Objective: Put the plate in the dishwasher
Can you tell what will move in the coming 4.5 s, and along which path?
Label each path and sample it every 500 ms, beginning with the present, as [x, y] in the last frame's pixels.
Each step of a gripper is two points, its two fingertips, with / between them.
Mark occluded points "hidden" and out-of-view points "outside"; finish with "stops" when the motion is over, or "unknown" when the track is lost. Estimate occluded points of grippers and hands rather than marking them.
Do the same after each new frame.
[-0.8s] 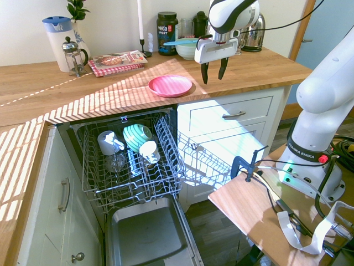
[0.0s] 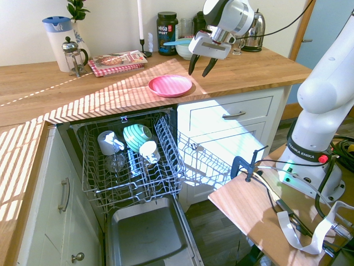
pink plate: [170, 86] [170, 86] [169, 86] [167, 87] [163, 89] [164, 86] [145, 62] [123, 99] [116, 138] [113, 158]
robot gripper: [190, 75]/[203, 76] [179, 79]/[191, 81] [176, 81]/[186, 82] [175, 83]/[182, 83] [175, 86]/[178, 85] [174, 79]/[177, 79] [153, 50]/[155, 49] [123, 81]/[126, 80] [108, 126]/[111, 125] [101, 150]/[104, 149]

